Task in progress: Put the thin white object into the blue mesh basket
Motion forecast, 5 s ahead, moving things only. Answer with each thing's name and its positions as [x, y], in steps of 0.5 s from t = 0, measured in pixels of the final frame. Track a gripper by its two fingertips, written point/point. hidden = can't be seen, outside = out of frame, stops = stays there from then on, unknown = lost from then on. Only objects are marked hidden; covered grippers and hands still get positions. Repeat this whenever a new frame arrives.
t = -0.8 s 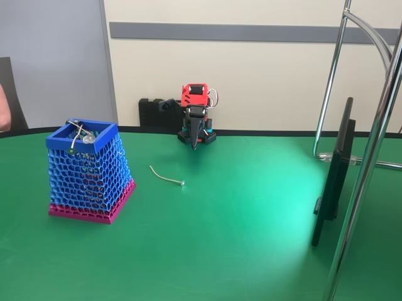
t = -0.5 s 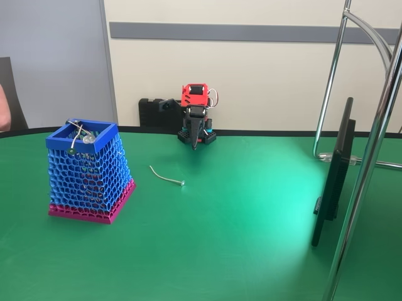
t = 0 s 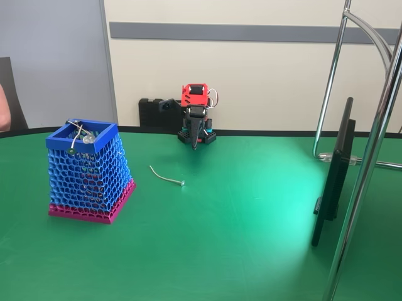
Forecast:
black robot gripper: [193, 149]/[195, 149] [193, 149]/[194, 150] [193, 150]/[194, 151] [191, 152]/[192, 152] [187, 153]/[188, 153] [177, 158]/[179, 157] [176, 168]/[180, 166] [175, 177]/[180, 175] [175, 182]/[181, 179] [177, 184]/[181, 181] [179, 183]/[182, 182]

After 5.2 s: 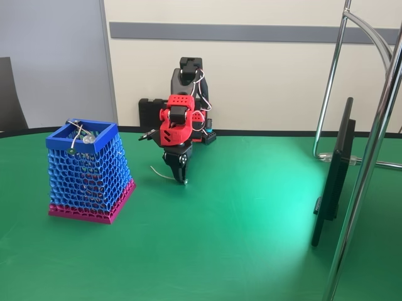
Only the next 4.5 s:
thin white wire with round end: [169, 177] [165, 156] [135, 117] [97, 110] [89, 115] [85, 135] hidden hidden hidden hidden
black robot gripper: [180, 182]/[183, 181] [178, 159]/[182, 157] [155, 117]/[158, 120] [111, 100]/[113, 105] [90, 99]/[94, 104] [89, 85]/[94, 92] [126, 87]/[128, 93] [167, 110]/[169, 114] [186, 136]/[187, 137] [190, 145]/[192, 146]

